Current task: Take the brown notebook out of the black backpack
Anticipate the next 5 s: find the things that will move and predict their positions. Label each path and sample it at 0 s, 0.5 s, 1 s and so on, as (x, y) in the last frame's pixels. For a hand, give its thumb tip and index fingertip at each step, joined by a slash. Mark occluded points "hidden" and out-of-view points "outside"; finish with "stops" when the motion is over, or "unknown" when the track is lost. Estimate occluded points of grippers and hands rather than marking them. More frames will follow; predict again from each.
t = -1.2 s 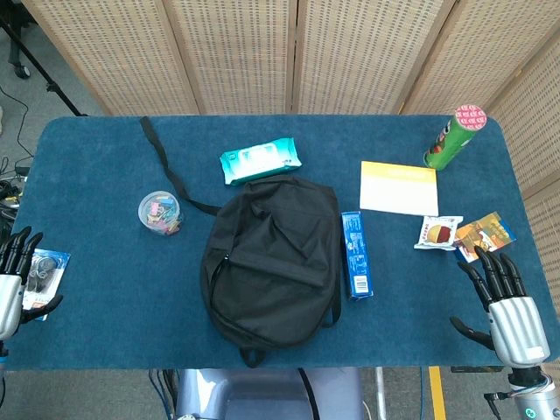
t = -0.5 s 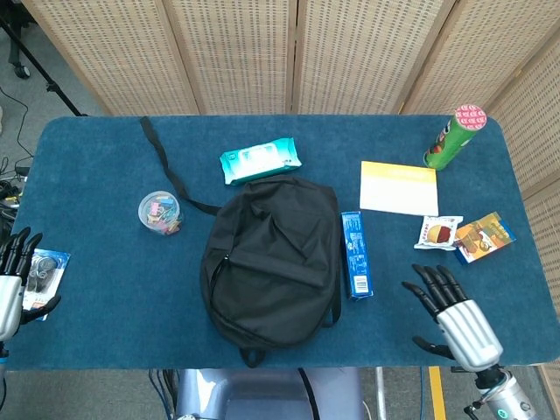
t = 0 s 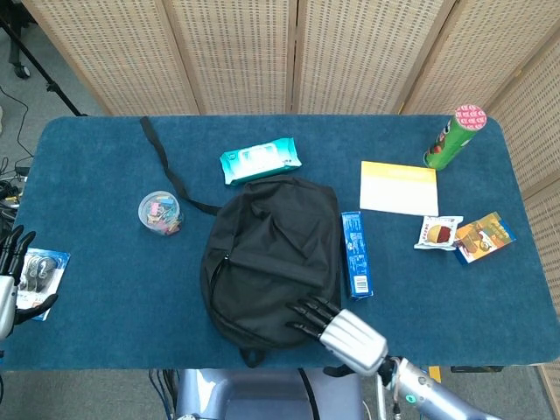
left robot hand: (57, 295)/(34, 232) (49, 292)/(23, 228) (46, 290)/(19, 227) (52, 292)/(28, 228) (89, 299)/(79, 236) (155, 313)/(170, 264) (207, 325)/(224, 285) (243, 315)/(261, 282) (268, 304)/(280, 277) (277, 292)/(287, 272) (277, 287)/(286, 268)
right robot hand: (324, 370)/(286, 324) (245, 359)/(217, 325) (236, 330)/(215, 296) (242, 317)/(233, 294) (243, 276)/(237, 256) (245, 242)/(239, 222) (246, 242)/(240, 222) (243, 249)/(236, 229) (242, 250)/(235, 229) (242, 247)/(236, 227) (246, 244)/(240, 223)

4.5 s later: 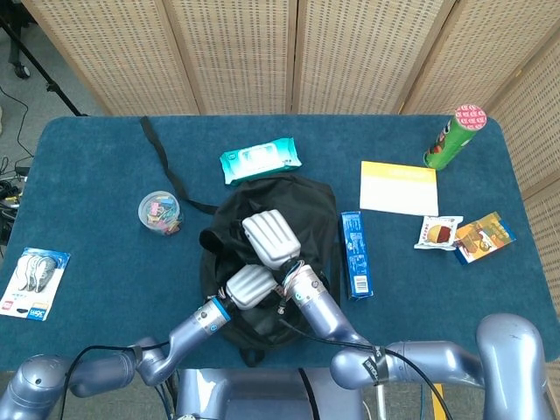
brown spiral notebook: (279, 262) hidden hidden hidden (271, 272) (239, 280) (174, 260) (119, 251) (108, 253) (112, 245) (111, 245)
left robot hand: (277, 291)/(287, 271) (277, 287)/(285, 268) (274, 283)/(282, 266) (260, 282)/(272, 264) (243, 281)/(258, 265) (214, 269)/(226, 255) (157, 235)/(171, 229) (106, 219)/(118, 215) (98, 229)/(88, 198) (96, 239)/(60, 178) (79, 265)/(38, 202)
right robot hand: (242, 247)/(236, 227) (246, 244)/(240, 223) (252, 240)/(245, 220) (264, 235)/(257, 216) (275, 230)/(267, 211) (284, 230)/(276, 212) (287, 234)/(280, 215) (288, 237)/(280, 217) (287, 240)/(278, 221) (287, 253)/(278, 229) (345, 265)/(329, 238)

